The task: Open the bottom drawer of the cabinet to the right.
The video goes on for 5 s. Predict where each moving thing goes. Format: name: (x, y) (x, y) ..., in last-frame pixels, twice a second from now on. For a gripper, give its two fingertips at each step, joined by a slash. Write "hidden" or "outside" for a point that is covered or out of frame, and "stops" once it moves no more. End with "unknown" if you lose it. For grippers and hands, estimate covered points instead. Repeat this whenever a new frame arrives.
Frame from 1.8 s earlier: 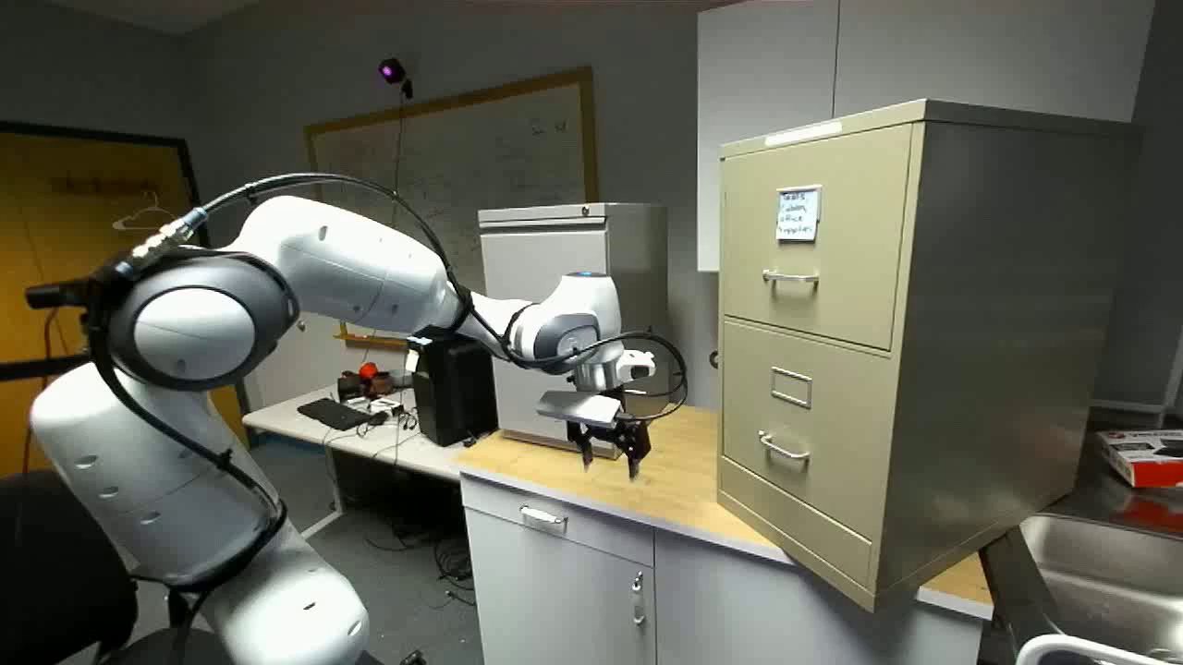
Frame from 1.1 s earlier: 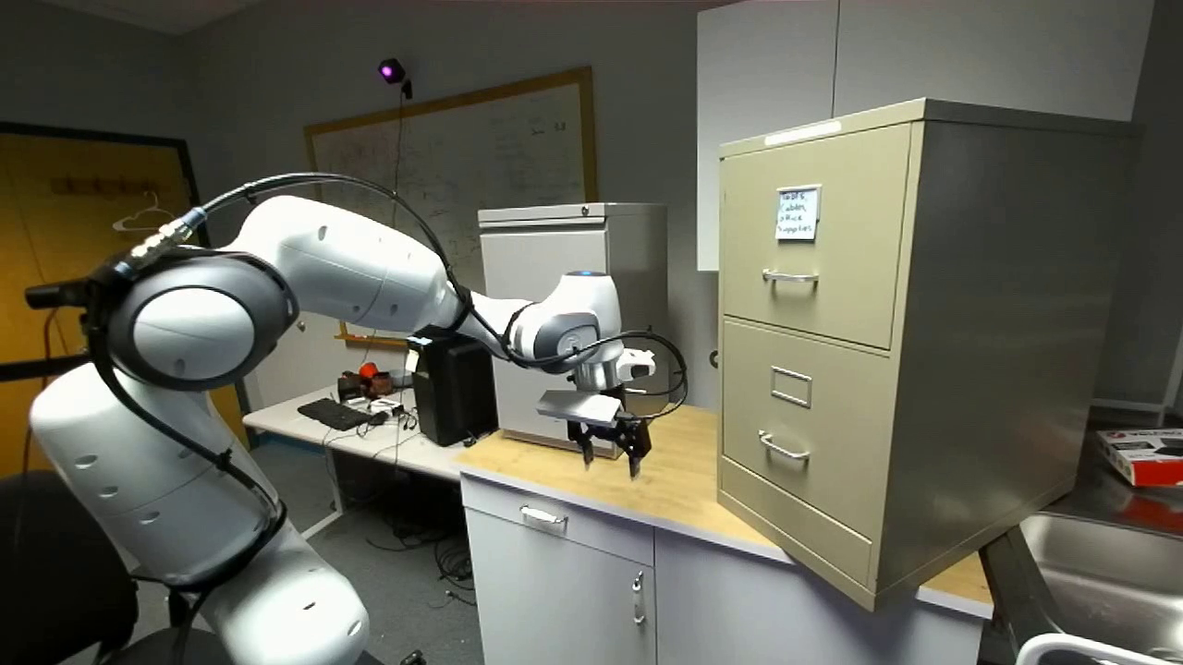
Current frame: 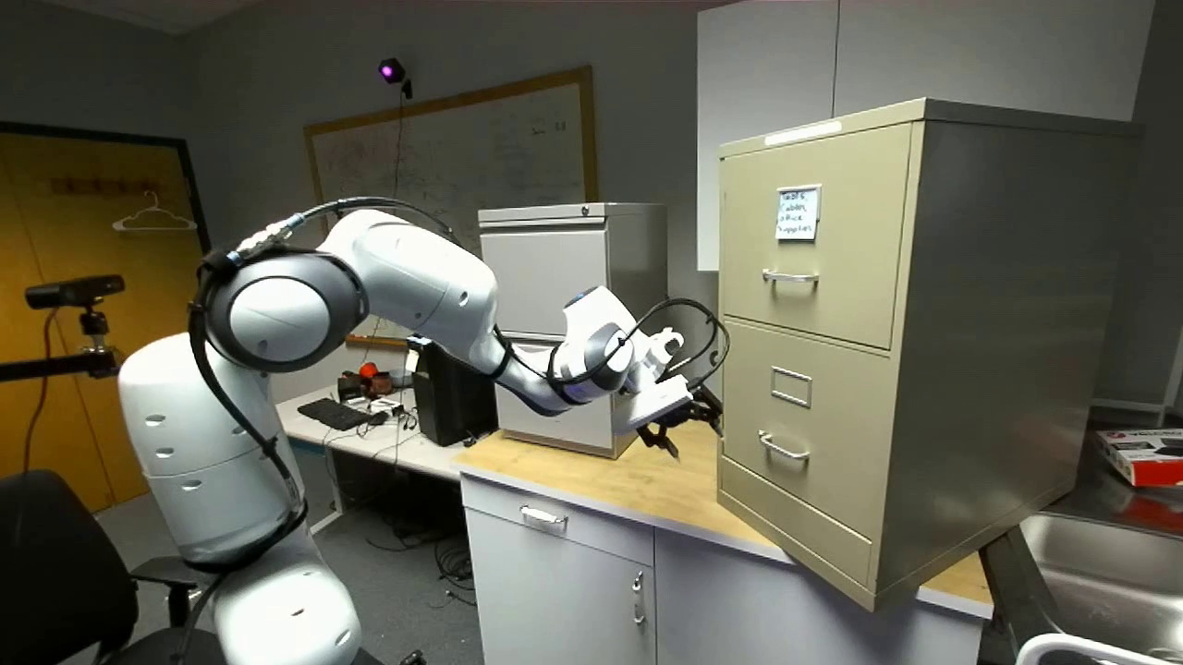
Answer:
gripper: (721, 434)/(679, 454) (753, 420)/(714, 448) (763, 423)/(726, 452) (781, 436)/(744, 467) (795, 433)/(760, 465) (789, 447)/(753, 476) (785, 456)/(748, 481) (786, 455)/(767, 466) stops

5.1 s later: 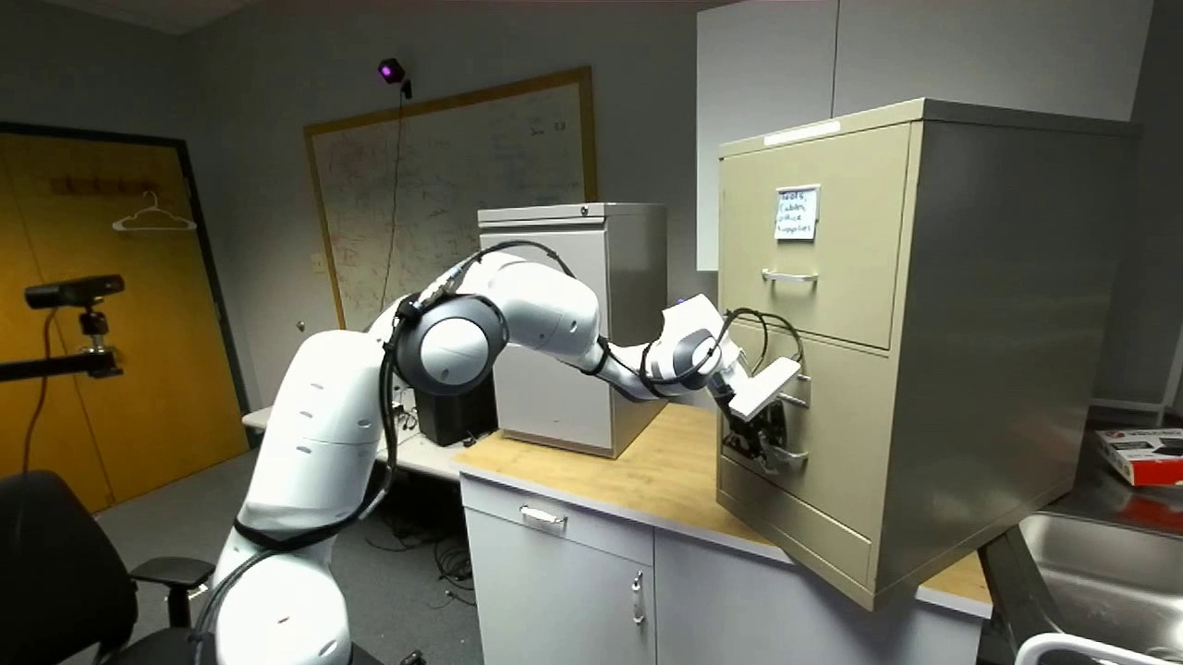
gripper: (782, 458)/(771, 468) (781, 458)/(774, 470) (786, 456)/(780, 469) (787, 447)/(785, 461) (792, 449)/(792, 462) (803, 453)/(800, 465) (801, 452)/(793, 462) (774, 497)/(759, 501) (717, 479)/(675, 475) (698, 455)/(651, 447) (726, 431)/(681, 431)

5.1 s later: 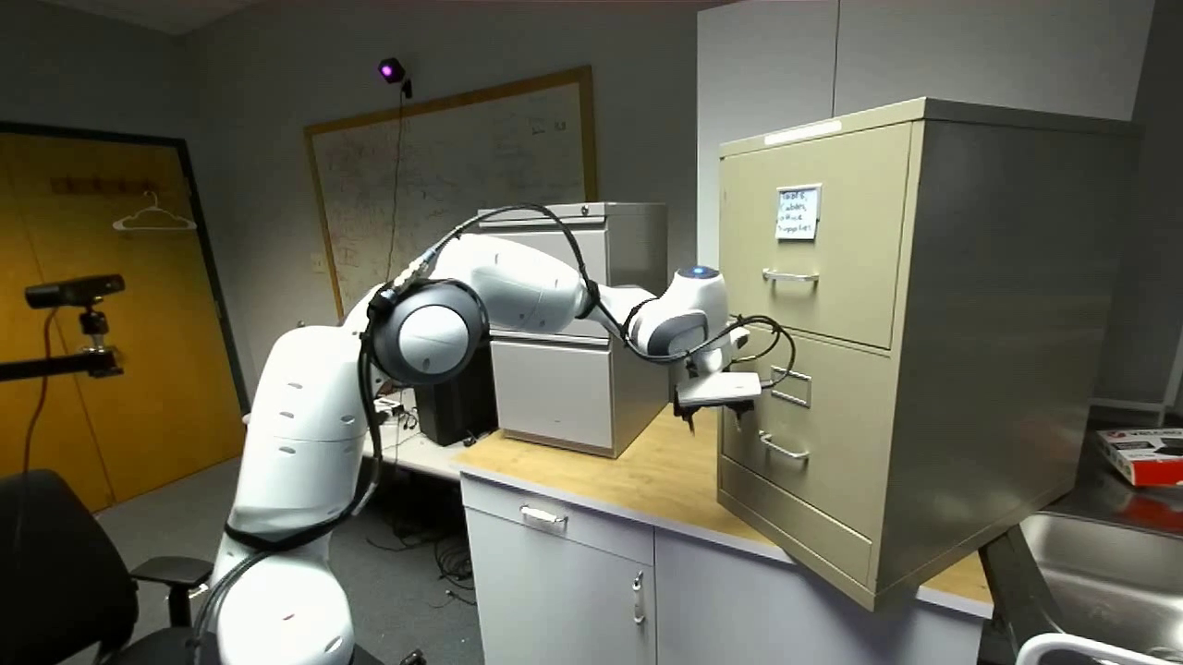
gripper: (738, 426)/(694, 429) (772, 426)/(729, 439) (832, 447)/(787, 468) (826, 449)/(781, 466) (793, 444)/(750, 458) (786, 452)/(744, 467) (784, 453)/(749, 464) (786, 453)/(774, 459) stops

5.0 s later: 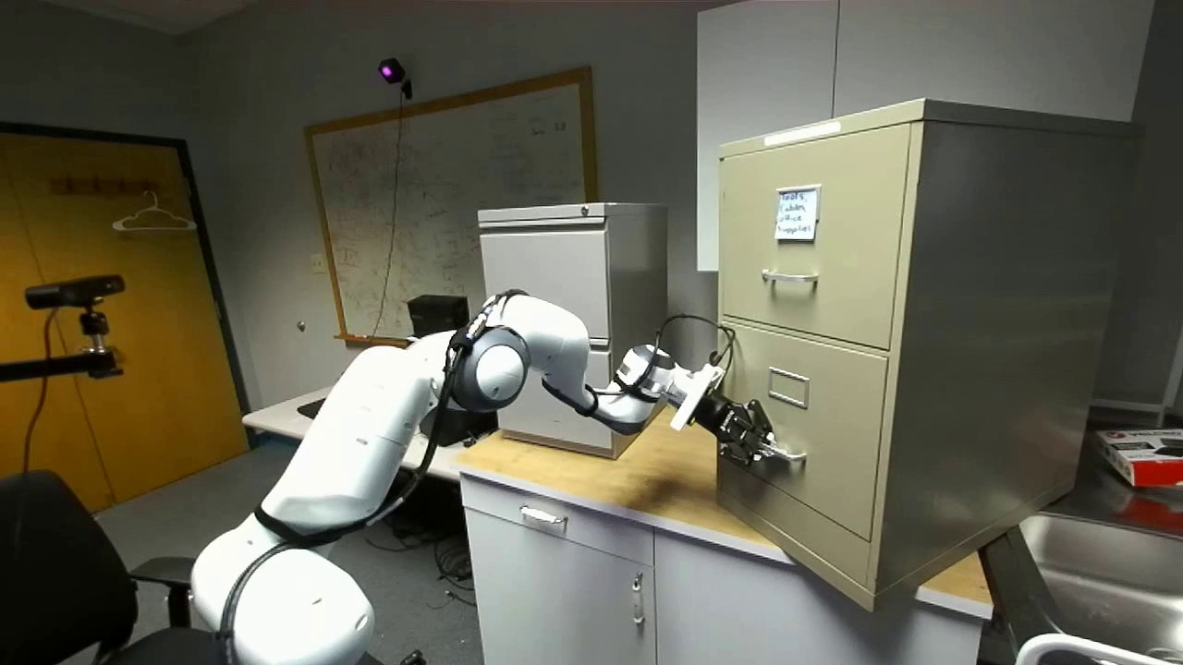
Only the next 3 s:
beige file cabinet drawer: (802, 419) (802, 419) (799, 421) (787, 429) (776, 438) (764, 446) (752, 453)
gripper: (784, 451)/(781, 456) (783, 450)/(780, 455) (779, 451)/(777, 456) (765, 456)/(763, 461) (744, 464)/(741, 469) (718, 473)/(715, 478) (691, 482)/(688, 488)

